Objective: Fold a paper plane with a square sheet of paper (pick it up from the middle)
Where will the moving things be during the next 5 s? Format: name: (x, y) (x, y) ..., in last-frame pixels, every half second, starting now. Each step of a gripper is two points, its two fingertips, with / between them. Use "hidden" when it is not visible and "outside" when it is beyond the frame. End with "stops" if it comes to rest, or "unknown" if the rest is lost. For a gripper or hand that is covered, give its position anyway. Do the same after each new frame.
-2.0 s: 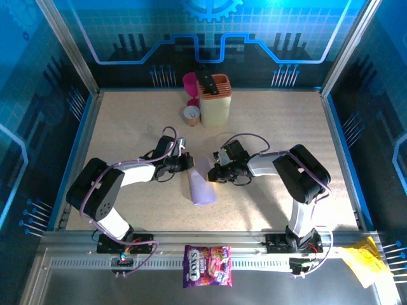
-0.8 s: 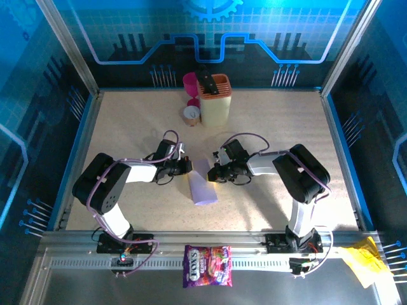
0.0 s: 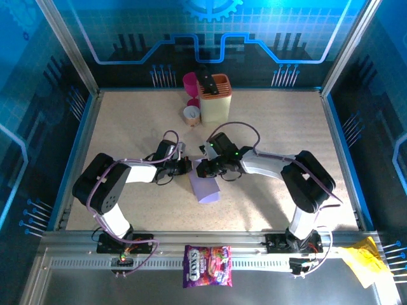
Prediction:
robot's left gripper: (191, 167)/(191, 167) (191, 167)/(191, 167) (191, 167)/(191, 167) (192, 167)/(193, 167) (193, 168)/(194, 168) (193, 167)/(193, 167) (193, 167)/(193, 167) (193, 164)/(193, 164) (198, 184)/(198, 183) (200, 179)/(201, 179) (197, 167)/(197, 167)
robot's right gripper: (198, 175)/(198, 175) (191, 182)/(191, 182) (192, 185)/(192, 185) (194, 193)/(194, 193) (201, 205)/(201, 205) (205, 201)/(205, 201) (199, 196)/(199, 196) stops

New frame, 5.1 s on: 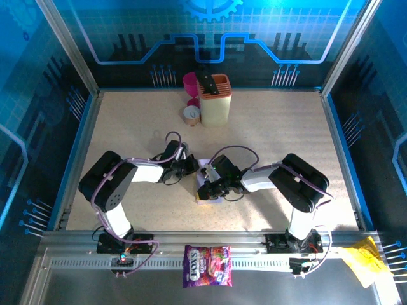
robot's left gripper: (197, 166)/(197, 166) (197, 158)/(198, 157) (197, 161)/(198, 160) (200, 166)/(200, 166) (202, 163)/(202, 163) (203, 160)/(203, 160) (201, 156)/(202, 156) (187, 150)/(187, 150) (198, 158)/(198, 158) (199, 161)/(200, 161) (200, 161)/(201, 161)
robot's right gripper: (199, 199)/(199, 199) (200, 199)/(200, 199) (199, 199)/(199, 199) (199, 199)/(199, 199) (199, 199)/(199, 199) (199, 198)/(199, 198) (199, 198)/(199, 198) (203, 199)/(203, 199) (204, 200)/(204, 200) (204, 199)/(204, 199) (203, 181)/(203, 181)

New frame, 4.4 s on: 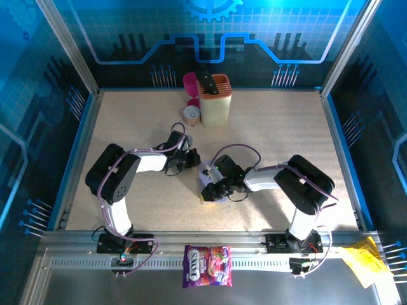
robot's left gripper: (199, 161)/(199, 161) (200, 161)/(201, 161) (200, 161)/(201, 160) (201, 160)/(201, 160) (200, 160)/(201, 160) (200, 160)/(201, 160) (200, 160)/(201, 160) (201, 159)/(201, 159) (206, 155)/(210, 155) (206, 171)/(209, 170) (206, 171)/(209, 171)
robot's right gripper: (203, 199)/(204, 199) (205, 187)/(205, 187) (200, 173)/(200, 173) (200, 175)/(200, 175) (201, 178)/(201, 178) (202, 187)/(202, 187) (205, 199)/(205, 199) (221, 213)/(221, 213) (234, 184)/(238, 185) (226, 192)/(232, 193) (225, 196)/(232, 197)

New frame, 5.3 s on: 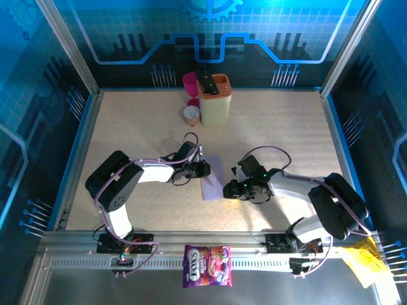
robot's right gripper: (224, 196)/(230, 197) (221, 191)/(225, 191) (224, 194)/(231, 195) (225, 195)/(228, 196) (221, 193)/(227, 194) (223, 194)/(230, 194) (222, 194)/(226, 194) (216, 192)/(223, 192) (222, 194)/(230, 195) (221, 194)/(226, 195) (219, 193)/(226, 193)

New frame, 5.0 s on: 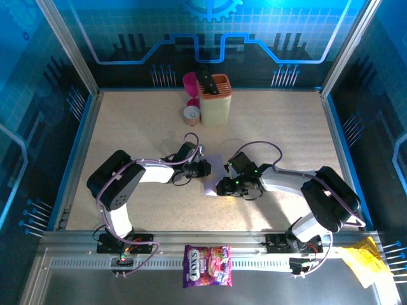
robot's left gripper: (208, 170)/(210, 170) (208, 170)/(210, 170) (209, 171)/(211, 171) (210, 186)/(211, 185) stops
robot's right gripper: (219, 193)/(226, 193) (216, 189)/(223, 190) (218, 190)/(224, 191) (223, 189)/(226, 189) (223, 191)/(229, 192) (223, 193)/(227, 193) (221, 191)/(226, 193) (218, 189)/(225, 191) (216, 184)/(222, 186) (216, 184)/(220, 186) (215, 186)/(223, 189)

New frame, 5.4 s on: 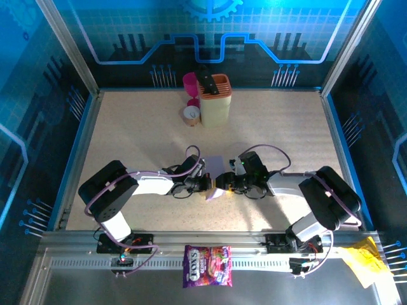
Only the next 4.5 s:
robot's right gripper: (215, 185)/(223, 188) (217, 183)/(224, 184) (216, 182)/(223, 183) (212, 179)/(218, 181) (214, 179)/(221, 181) (217, 181)/(224, 183) (221, 190)/(229, 190) (224, 193)/(233, 193) stops

